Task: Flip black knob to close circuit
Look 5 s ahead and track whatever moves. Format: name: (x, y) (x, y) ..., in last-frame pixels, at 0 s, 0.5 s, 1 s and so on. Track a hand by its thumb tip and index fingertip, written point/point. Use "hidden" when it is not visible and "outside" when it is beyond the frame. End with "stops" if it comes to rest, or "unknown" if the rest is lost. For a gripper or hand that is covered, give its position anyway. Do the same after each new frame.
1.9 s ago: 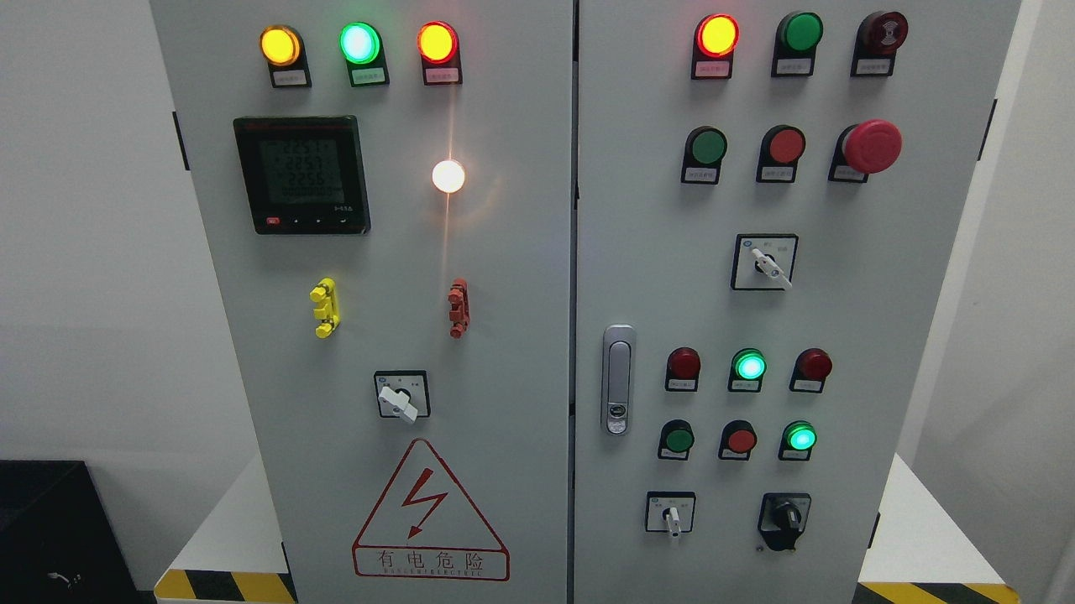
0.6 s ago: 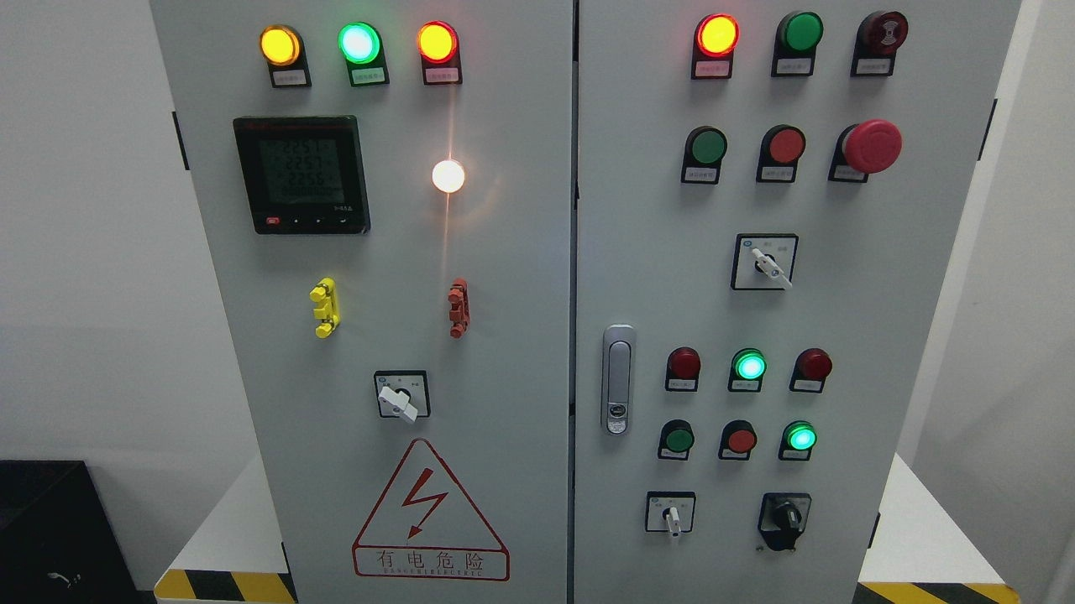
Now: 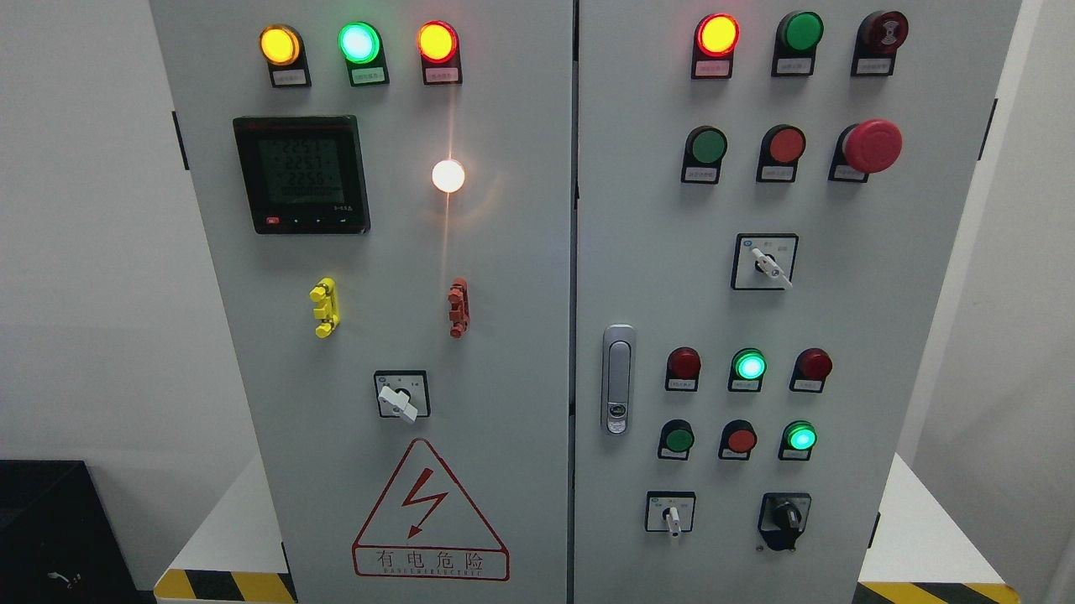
robot hand: outside outside outside outside outside outside outside outside outside (734, 574)/(798, 567) (744, 555)/(809, 549)

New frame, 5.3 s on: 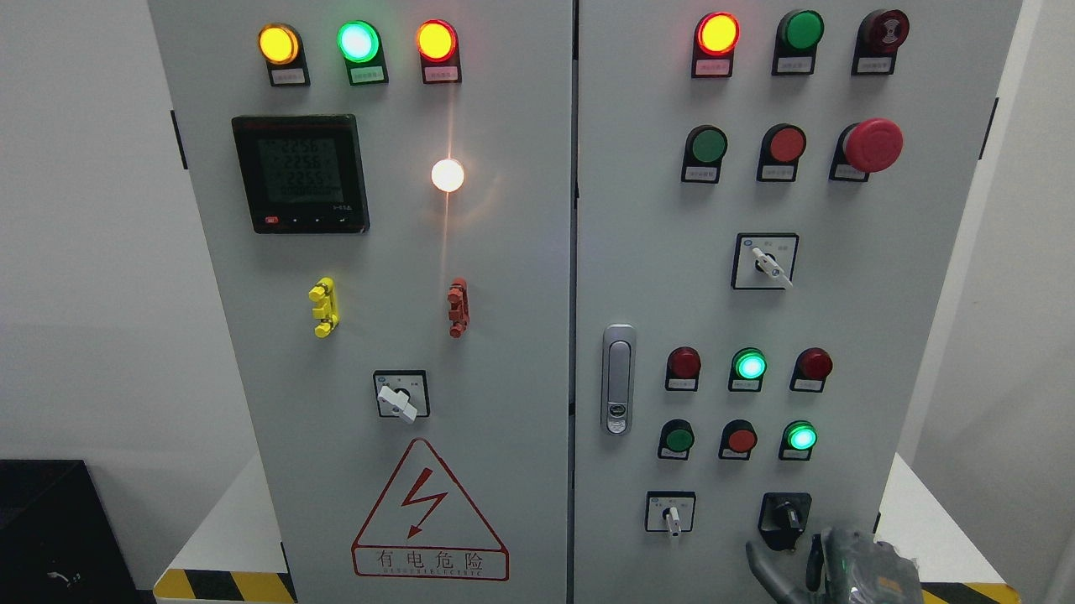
robot hand: (751, 544)/(816, 539) (761, 538)/(826, 533) (768, 537)/(834, 531) (771, 538)/(839, 531) (776, 539)/(845, 532) (783, 540)/(850, 532) (790, 542)/(857, 532) (794, 542)/(861, 531) (795, 542)/(862, 530) (789, 539)/(855, 529) (774, 539)/(841, 531)

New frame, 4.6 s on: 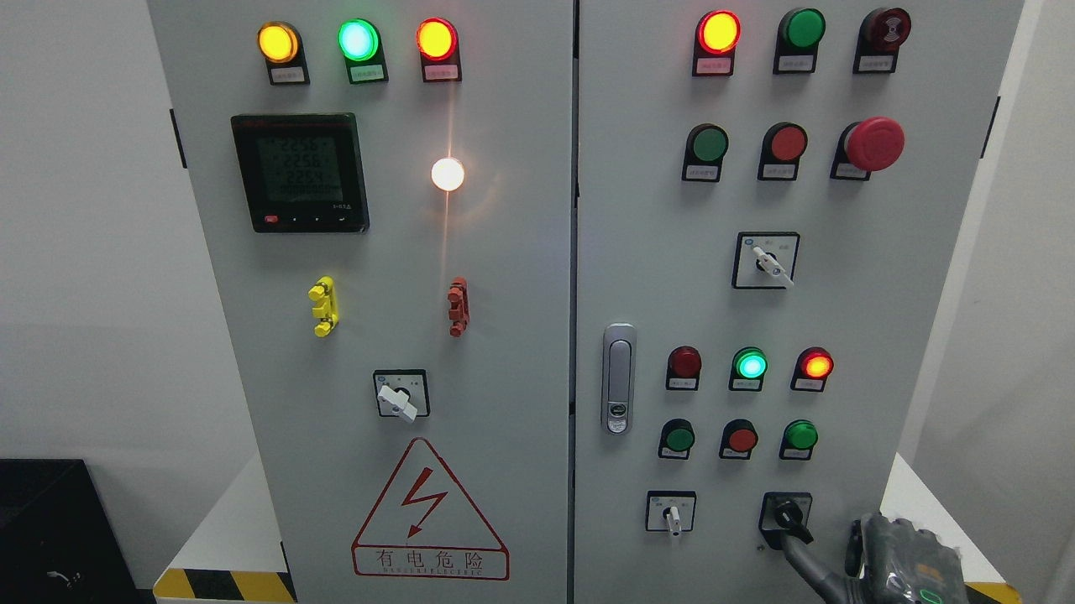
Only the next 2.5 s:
robot hand: (788, 539)/(853, 528) (771, 539)/(838, 532) (751, 564)/(815, 562) (772, 574)/(830, 581) (790, 582)/(838, 591) (795, 581)/(821, 569)

